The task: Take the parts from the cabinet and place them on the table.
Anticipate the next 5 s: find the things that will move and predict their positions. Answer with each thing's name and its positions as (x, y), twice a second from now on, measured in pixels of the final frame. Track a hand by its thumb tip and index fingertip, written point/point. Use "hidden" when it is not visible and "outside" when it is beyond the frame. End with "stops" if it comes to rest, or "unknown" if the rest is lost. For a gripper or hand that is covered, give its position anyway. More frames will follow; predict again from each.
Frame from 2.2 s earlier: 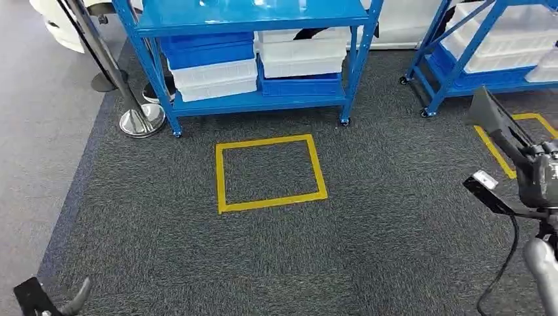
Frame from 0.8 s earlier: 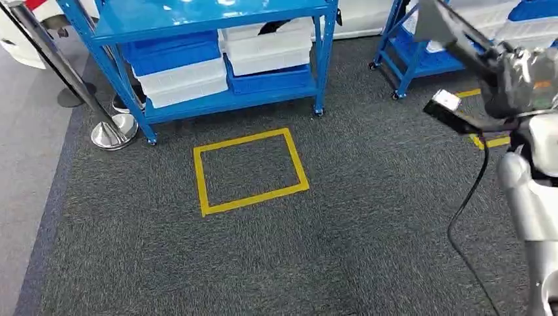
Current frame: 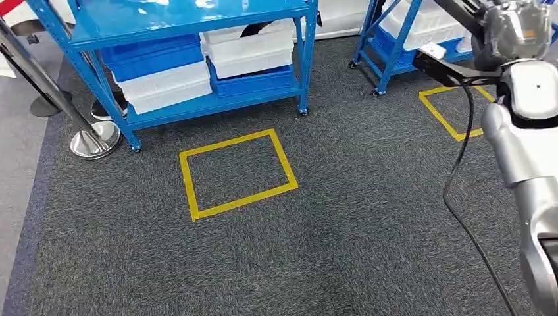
long black plastic panel: (488, 31) (455, 60) (422, 107) (410, 145) (435, 144) (488, 121) (537, 80) (527, 62) (483, 96) (499, 91) (519, 82)
right robot hand: (475, 37)/(476, 14) (437, 66)/(433, 45) (405, 117)/(397, 100) (395, 152)/(387, 136) (416, 149)/(408, 132) (468, 126)/(463, 109) (528, 87)/(527, 69) (508, 72)/(505, 54) (457, 107)/(449, 92) (472, 103)/(464, 87) (491, 95)/(485, 79)

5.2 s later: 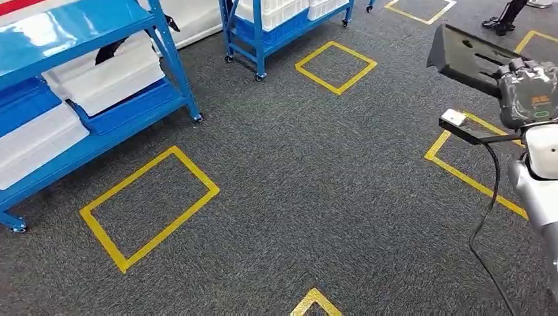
long black plastic panel: (528, 79) (532, 79) (544, 59) (525, 61) (505, 63) (486, 65) (469, 74) (465, 81) (476, 79) (507, 76) (524, 76)
right robot hand: (500, 91)/(494, 75) (506, 91)/(500, 75) (529, 72)/(521, 57) (505, 74)/(497, 58) (481, 75)/(473, 60) (457, 76)/(448, 61) (441, 82)/(433, 69) (436, 88)/(428, 75) (447, 87)/(439, 73) (478, 85)/(471, 72) (496, 86)/(489, 73)

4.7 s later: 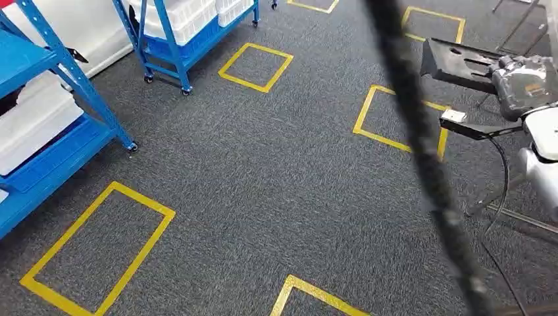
long black plastic panel: (523, 77) (517, 74) (511, 71) (514, 68) (515, 67) (519, 72) (524, 80) (527, 87) (527, 88) (524, 90) (509, 97)
right robot hand: (494, 86)/(487, 72) (488, 85)/(481, 71) (480, 82)/(472, 69) (483, 79)/(475, 66) (484, 77)/(476, 64) (488, 82)/(480, 69) (492, 90)/(484, 77) (496, 98)/(488, 85) (496, 99)/(488, 86) (493, 101)/(485, 87) (477, 106)/(469, 93)

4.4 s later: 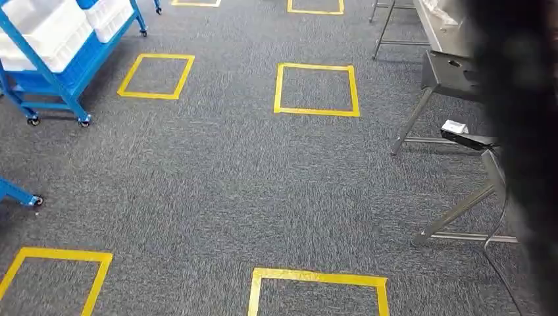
long black plastic panel: (527, 89) (512, 96) (497, 102) (486, 97) (484, 96) (485, 98) (488, 99) (493, 102) (496, 109) (499, 108) (486, 109)
right robot hand: (496, 100)/(488, 86) (480, 105)/(472, 92) (464, 111)/(456, 97) (452, 105)/(444, 91) (450, 105)/(442, 92) (453, 106)/(446, 92) (456, 106)/(448, 92) (461, 108)/(453, 94) (466, 115)/(458, 101) (470, 115)/(463, 101) (455, 116)/(448, 103)

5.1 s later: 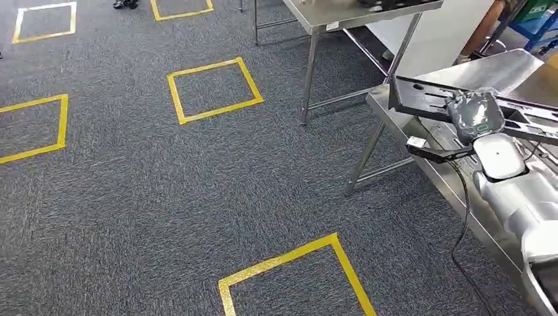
long black plastic panel: (483, 109) (485, 111) (487, 112) (480, 113) (469, 116) (461, 115) (458, 113) (457, 113) (458, 119) (460, 123) (460, 124)
right robot hand: (452, 116)/(445, 103) (455, 117)/(447, 104) (457, 118)/(450, 105) (451, 119)/(444, 105) (440, 120)/(433, 106) (430, 120)/(422, 106) (425, 118)/(418, 104) (423, 117)/(416, 103) (424, 122)/(417, 108) (427, 125)/(420, 111) (425, 127)/(418, 113)

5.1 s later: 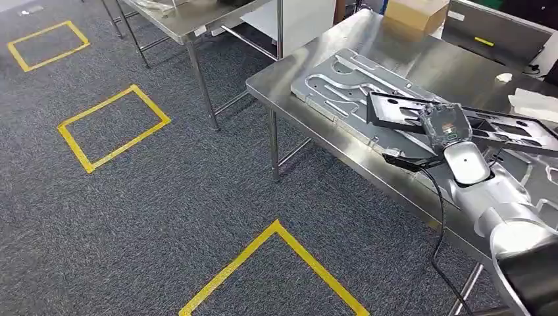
long black plastic panel: (459, 124) (456, 126) (454, 133) (453, 140) (451, 144) (443, 154) (442, 155) (443, 154) (444, 150) (437, 137) (436, 118)
right robot hand: (425, 127)/(418, 113) (422, 131)/(414, 116) (419, 139)/(412, 115) (407, 148)/(410, 103) (397, 146)/(410, 100) (397, 144)/(410, 100) (395, 148)/(410, 104) (394, 150)/(409, 107) (402, 133)/(420, 85) (422, 104)/(446, 48) (439, 122)/(464, 69)

